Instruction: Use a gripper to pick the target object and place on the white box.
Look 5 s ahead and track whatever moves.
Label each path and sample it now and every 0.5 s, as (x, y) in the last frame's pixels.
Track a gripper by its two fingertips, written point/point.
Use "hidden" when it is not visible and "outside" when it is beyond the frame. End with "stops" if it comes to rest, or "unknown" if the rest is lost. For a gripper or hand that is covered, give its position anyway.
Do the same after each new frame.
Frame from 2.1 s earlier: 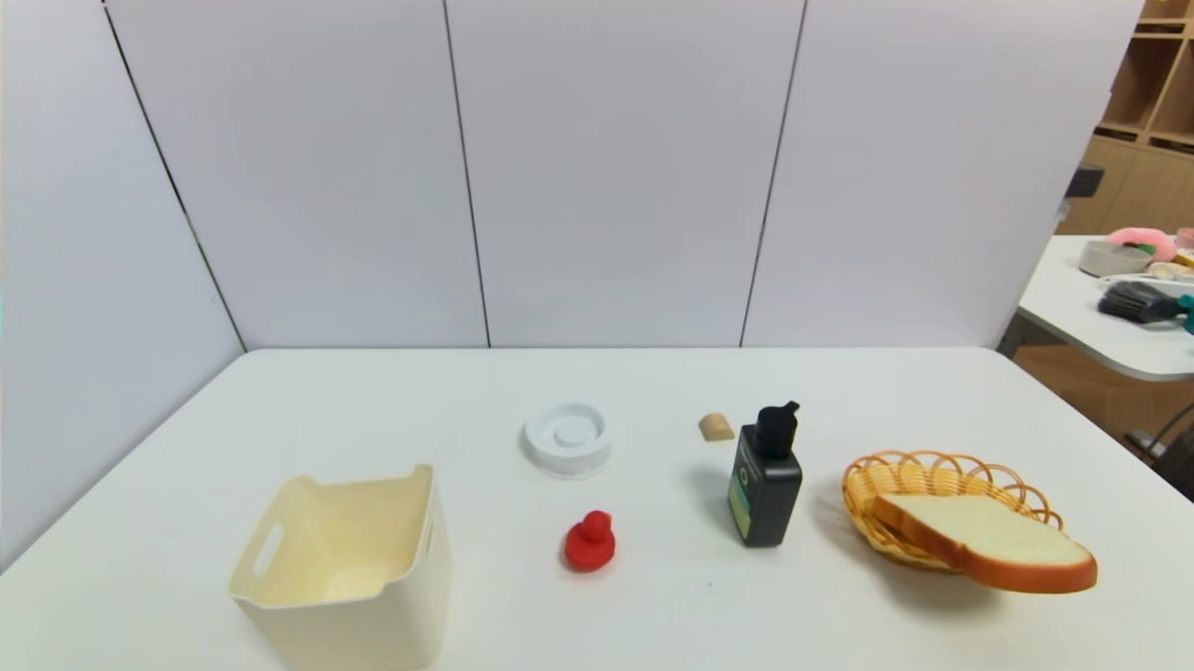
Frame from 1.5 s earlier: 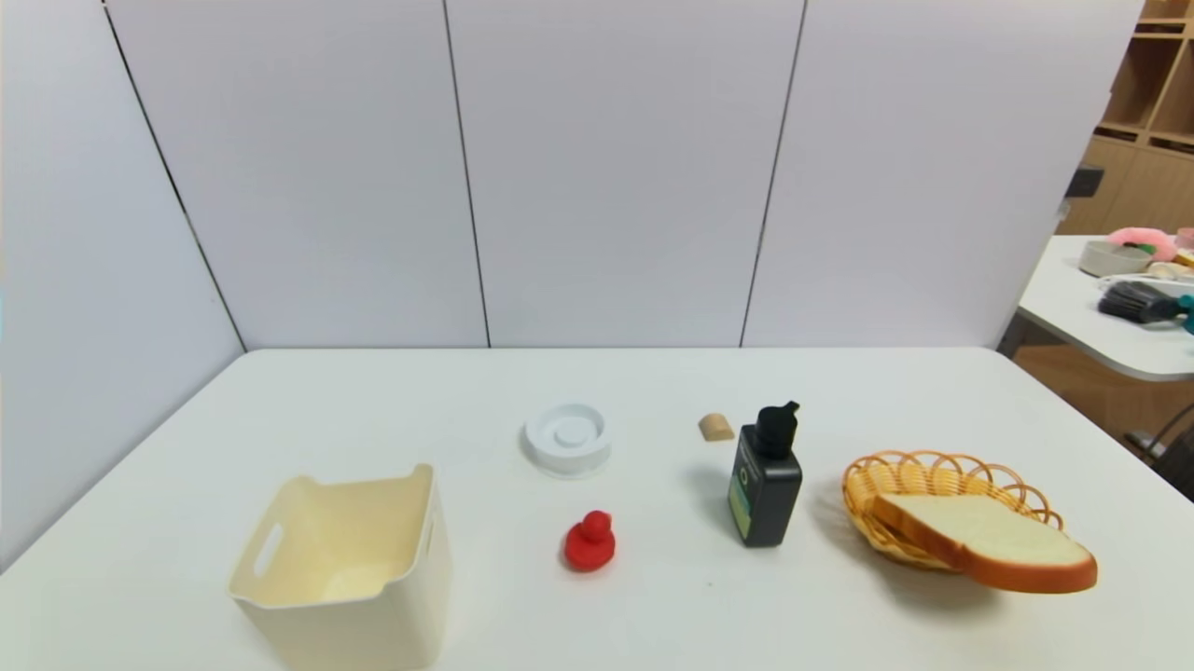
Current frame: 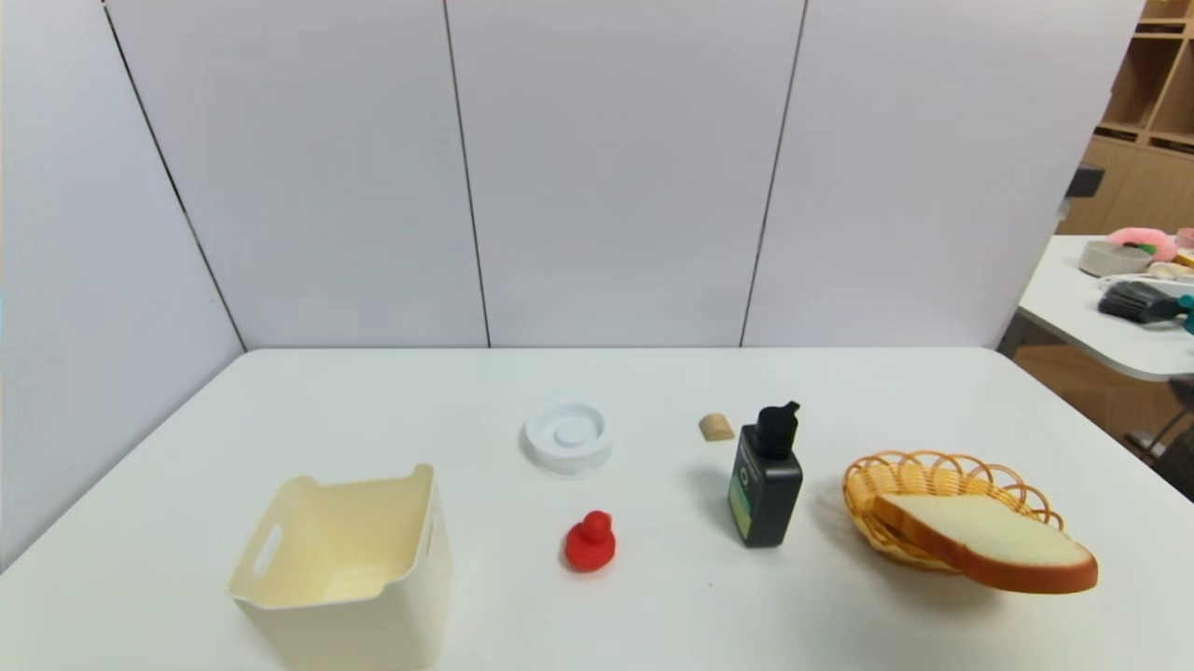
slice of bread: (981, 539) (981, 539) (981, 539) (981, 539) (981, 539) (981, 539) (981, 539) (979, 518) (975, 490) (974, 460) (993, 339)
robot's right gripper: (1189, 349)/outside (1178, 588)/outside (1130, 643)/(1166, 477) (1070, 634)/(1088, 486) (1047, 621)/(1060, 486) (1032, 603)/(1046, 481) (1017, 597)/(1030, 480) (1010, 580)/(1016, 507) (1013, 550)/(1014, 534) (1010, 490)/(1014, 475) (1018, 383)/(1028, 369)

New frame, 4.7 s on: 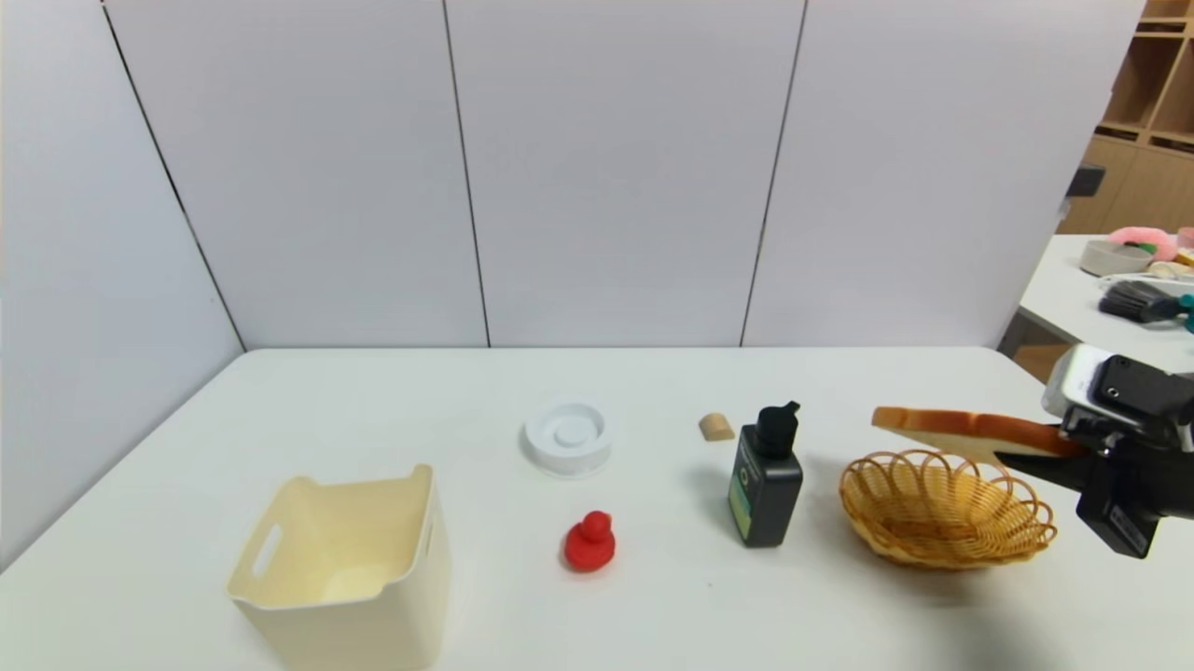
slice of bread: (981, 436) (996, 290) (962, 130) (886, 20) (667, 111) (501, 207) (387, 282) (372, 351) (369, 419) (371, 447) (371, 461)
robot's right gripper: (1015, 464)/(1021, 450) (1029, 321)/(1040, 307) (1051, 83)/(1064, 69) outside (670, 124)/(684, 119) (510, 229)/(527, 224) (405, 294)/(427, 289) (394, 361)/(414, 355) (391, 427)/(409, 418) (397, 460)/(413, 449) (398, 470)/(414, 459)

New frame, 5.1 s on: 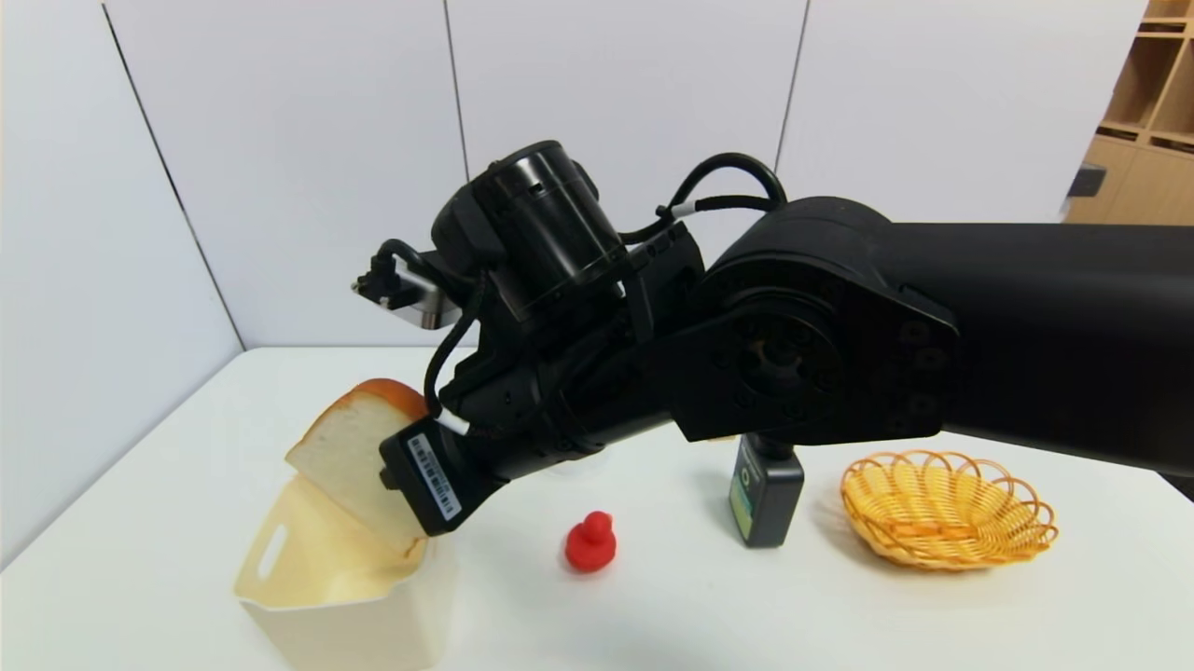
slice of bread: (371, 462) (371, 501) (379, 507) stops
robot's right gripper: (395, 475)/(418, 457) (368, 499)/(443, 441) (346, 511)/(443, 432) (381, 451)/(478, 369) (521, 283)/(617, 235) (739, 236)/(838, 206) (902, 222)/(1011, 199) (1011, 208)/(1126, 182) (1189, 282)/outside outside outside

